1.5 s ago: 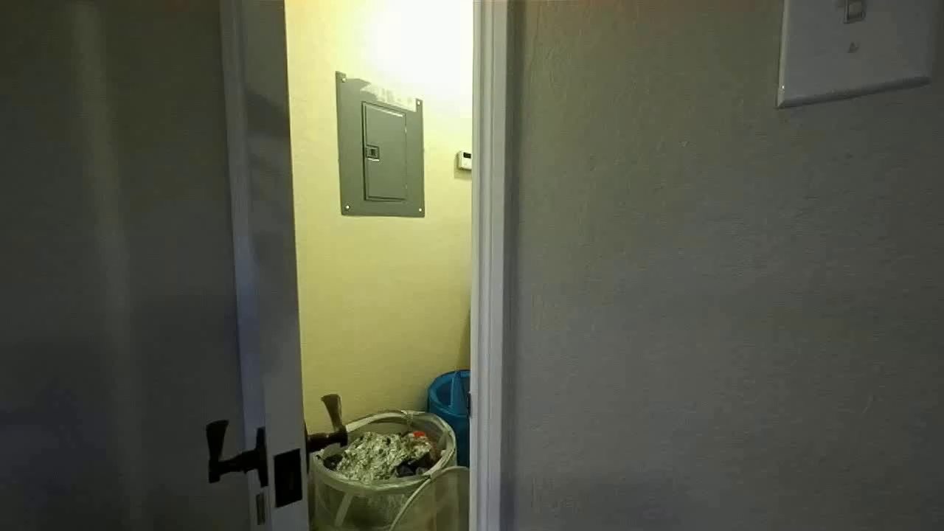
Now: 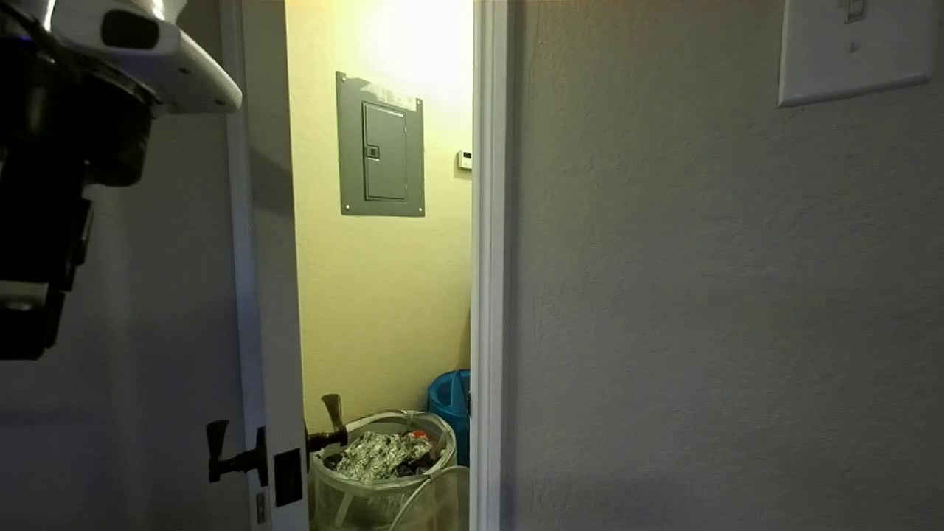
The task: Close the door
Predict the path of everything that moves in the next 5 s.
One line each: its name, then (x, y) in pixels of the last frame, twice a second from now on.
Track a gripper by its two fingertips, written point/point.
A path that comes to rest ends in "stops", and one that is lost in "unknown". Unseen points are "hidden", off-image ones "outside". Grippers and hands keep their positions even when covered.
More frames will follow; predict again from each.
white panelled door: (268, 265) (268, 265) (268, 265) (268, 265) (268, 265) (268, 265) (275, 265) (299, 265) (323, 265) (339, 265) (354, 265)
gripper: (8, 360)/(28, 349) (79, 346)/(116, 327) (111, 350)/(151, 327) (147, 365)/(194, 328) (156, 374)/(200, 337) (194, 370)/(215, 352) (247, 350)/(249, 349) (290, 342)/(291, 341) (352, 327)/(353, 326) (395, 323)/(395, 322) (421, 319)/(421, 318)

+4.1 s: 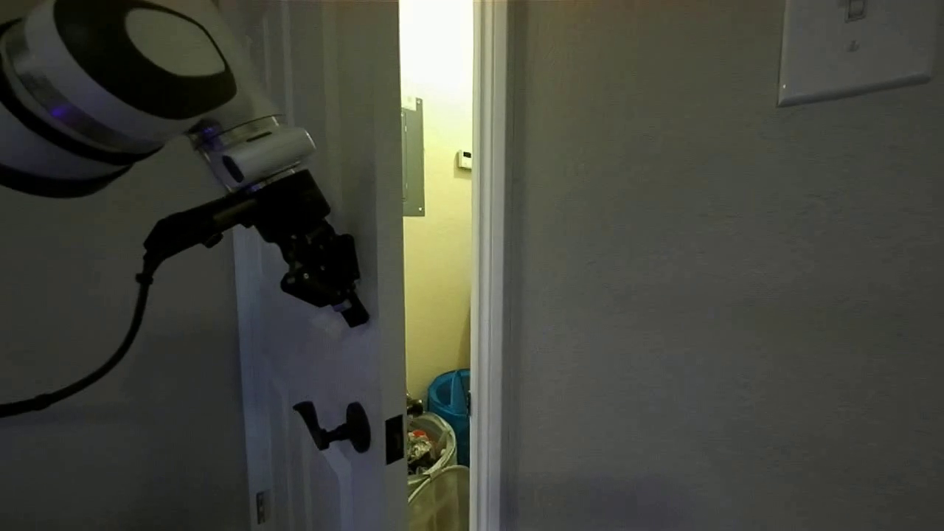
white panelled door: (326, 265) (341, 265) (356, 265) stops
gripper: (360, 326)/(361, 325) (398, 323)/(399, 322) (425, 319)/(425, 318) (441, 321)/(441, 320) (442, 318)/(442, 317) (443, 318)/(443, 316) (386, 318)/(386, 315) (259, 326)/(263, 310) (93, 320)/(111, 305) (80, 324)/(100, 308) (80, 324)/(100, 308)

